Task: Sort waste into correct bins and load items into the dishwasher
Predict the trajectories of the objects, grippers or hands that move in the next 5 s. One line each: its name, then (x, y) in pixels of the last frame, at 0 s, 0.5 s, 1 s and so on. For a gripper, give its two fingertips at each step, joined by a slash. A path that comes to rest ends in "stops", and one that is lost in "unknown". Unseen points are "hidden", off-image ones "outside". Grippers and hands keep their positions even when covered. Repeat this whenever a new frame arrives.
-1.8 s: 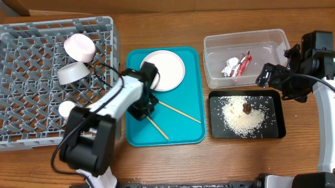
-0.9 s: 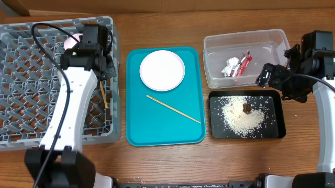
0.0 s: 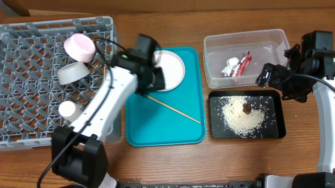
wooden chopstick: (174, 109) (172, 109) (167, 108) (161, 108) (134, 86) (108, 77) (104, 92) stops
pale pink plate: (162, 70) (163, 70) (168, 69) (172, 68) (173, 68) (173, 68) (173, 68) (173, 68) (173, 70) (157, 77) (133, 63)
robot's left gripper: (154, 89)/(164, 86) (172, 106)/(182, 102) (174, 110)/(175, 110) (167, 112)/(167, 111) (134, 84)/(134, 84) (105, 74)/(105, 74) (112, 73)/(127, 73) (168, 66)/(185, 77) (172, 86)/(179, 91) (173, 88)/(173, 88) (146, 51)/(146, 51)

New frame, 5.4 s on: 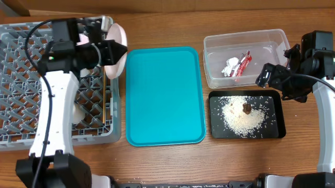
pale pink plate: (116, 51) (110, 59) (107, 65) stops
robot's left gripper: (126, 49)/(126, 49) (107, 57)/(119, 51) (86, 79)/(110, 68) (81, 104)/(108, 93) (82, 126)/(112, 121) (85, 137)/(114, 132) (85, 137)/(114, 132) (85, 137)/(114, 132) (85, 137)/(114, 132) (85, 137)/(114, 132) (85, 125)/(115, 122)
robot's right gripper: (256, 82)/(283, 92) (256, 82)/(283, 92) (241, 60)/(265, 64) (234, 72)/(259, 74) (249, 94)/(279, 92) (248, 95)/(277, 94) (249, 93)/(280, 90) (240, 106)/(269, 98) (236, 109)/(264, 104) stops

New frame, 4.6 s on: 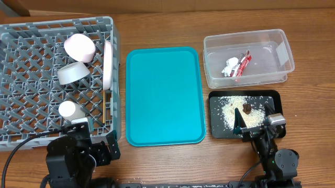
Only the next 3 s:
robot's left gripper: (85, 137)/(114, 132) (89, 121)/(117, 119) (94, 111)/(121, 110) stops

